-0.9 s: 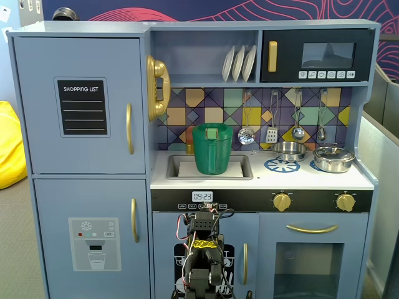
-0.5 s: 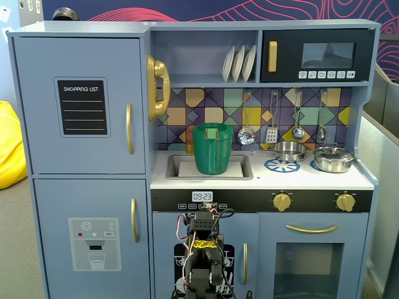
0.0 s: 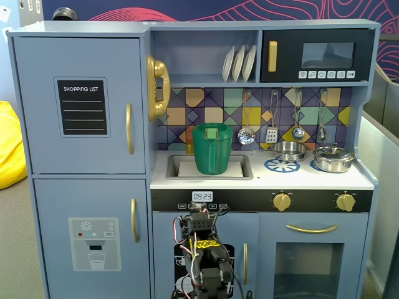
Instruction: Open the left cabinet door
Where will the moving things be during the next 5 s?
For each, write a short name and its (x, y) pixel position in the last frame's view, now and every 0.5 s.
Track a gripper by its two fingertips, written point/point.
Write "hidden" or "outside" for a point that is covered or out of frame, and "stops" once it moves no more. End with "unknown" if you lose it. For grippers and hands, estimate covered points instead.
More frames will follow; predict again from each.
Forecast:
blue cabinet door with shopping list: (82, 106) (82, 106) (82, 106) (82, 106) (82, 107) (77, 111) (75, 111) (75, 111) (69, 114) (59, 118) (57, 118)
black robot gripper: (189, 221)/(198, 220) (150, 199)/(158, 191) (129, 159)/(142, 154) (117, 138)/(134, 134) (110, 138)/(128, 134) (96, 148)/(112, 140) (115, 153)/(130, 146) (143, 156)/(157, 151) (119, 166)/(130, 153) (101, 169)/(116, 154) (126, 184)/(140, 173)

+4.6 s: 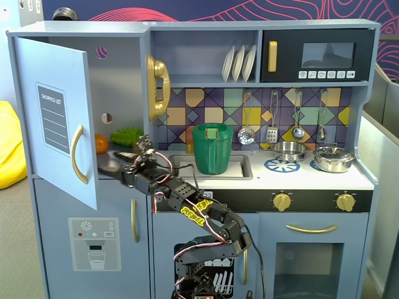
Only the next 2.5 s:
black robot gripper: (98, 169)/(114, 154) (133, 188)/(147, 178) (168, 206)/(179, 201) (196, 221)/(205, 221) stops

